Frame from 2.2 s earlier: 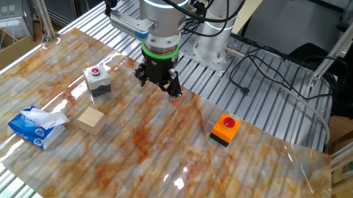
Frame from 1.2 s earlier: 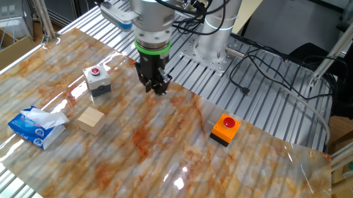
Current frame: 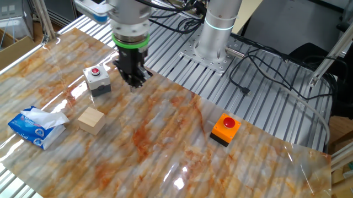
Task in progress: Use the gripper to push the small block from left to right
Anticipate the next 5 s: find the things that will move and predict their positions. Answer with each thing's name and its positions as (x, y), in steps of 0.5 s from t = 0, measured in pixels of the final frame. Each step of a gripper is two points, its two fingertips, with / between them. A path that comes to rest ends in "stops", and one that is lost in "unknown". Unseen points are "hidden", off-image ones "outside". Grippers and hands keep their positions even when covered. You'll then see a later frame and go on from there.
gripper: (135, 91)/(135, 91) (123, 89)/(123, 89) (110, 89)/(110, 89) (96, 89)/(96, 89) (96, 91)/(96, 91) (97, 96)/(97, 96) stops

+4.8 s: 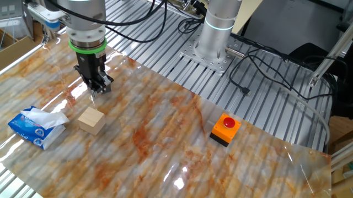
gripper: (97, 96)/(97, 96) (97, 96)/(97, 96) (96, 96)/(96, 96) (90, 96)/(90, 96) (84, 93)/(84, 93) stops

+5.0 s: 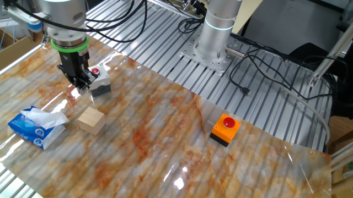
small wooden block: (92, 121) (92, 121) (92, 121) (92, 121) (92, 121) (92, 121) (92, 121) (92, 121) (95, 123) (97, 125) (99, 126)
gripper: (82, 93)/(82, 93) (73, 95)/(73, 95) (71, 102)/(71, 102) (73, 106)/(73, 106) (74, 108)/(74, 108) (75, 110)/(75, 110) (78, 113)/(78, 113) (82, 116)/(82, 116) (84, 119)/(84, 119) (87, 120)/(87, 120) (88, 120)/(88, 120)

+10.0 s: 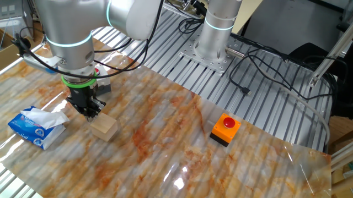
small wooden block: (104, 127) (106, 129) (109, 131) (115, 135) (123, 140) (130, 144) stops
gripper: (91, 120)/(91, 120) (93, 123)/(93, 123) (97, 127)/(97, 127) (105, 132)/(105, 132) (113, 135)/(113, 135) (120, 136)/(120, 136) (122, 136)/(122, 136) (120, 136)/(120, 136) (116, 135)/(116, 135) stops

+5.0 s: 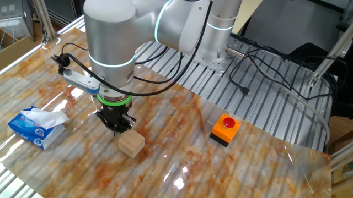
small wooden block: (131, 144) (131, 144) (131, 144) (134, 145) (140, 149) (145, 152) (155, 157) (157, 158) (157, 158) (152, 155) (152, 154)
gripper: (117, 135)/(117, 135) (117, 135)/(117, 135) (117, 136)/(117, 136) (120, 137)/(120, 137) (128, 141)/(128, 141) (137, 144)/(137, 144) (149, 146)/(149, 146) (152, 146)/(152, 146) (151, 147)/(151, 147) (150, 143)/(150, 143) (151, 137)/(151, 137)

